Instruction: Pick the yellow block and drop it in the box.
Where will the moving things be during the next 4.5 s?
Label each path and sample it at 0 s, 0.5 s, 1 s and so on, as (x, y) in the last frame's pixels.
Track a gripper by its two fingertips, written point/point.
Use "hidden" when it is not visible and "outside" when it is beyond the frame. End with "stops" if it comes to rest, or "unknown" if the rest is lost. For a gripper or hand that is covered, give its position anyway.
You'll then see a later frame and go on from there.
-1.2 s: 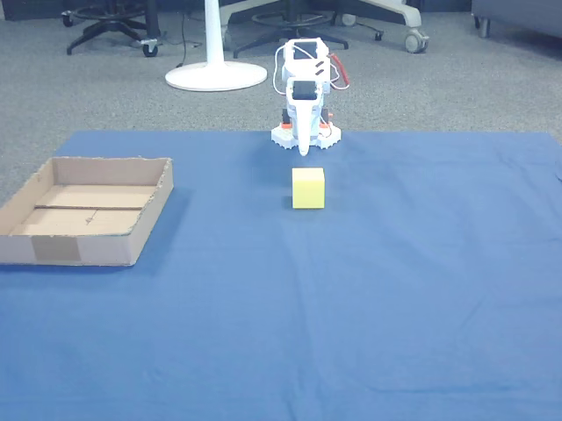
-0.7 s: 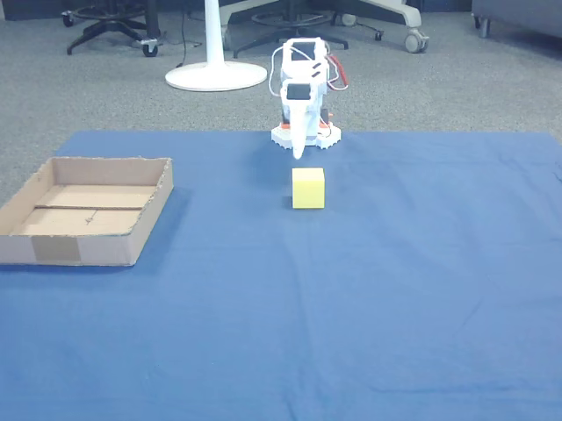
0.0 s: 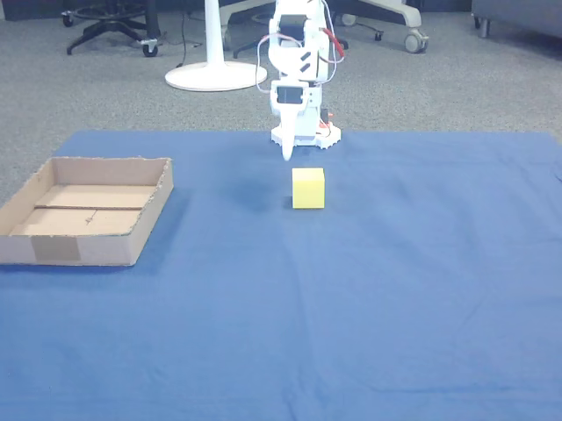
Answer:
yellow block: (308, 188) (256, 123) (204, 58) (145, 71) (75, 201) (69, 203) stops
white robot gripper: (286, 160)/(288, 154) (241, 100)/(250, 107) (196, 40)/(212, 61) (142, 52)/(163, 75) (75, 171)/(100, 182) (223, 21)/(228, 37) (309, 144)/(309, 142) (306, 157)/(306, 154) stops

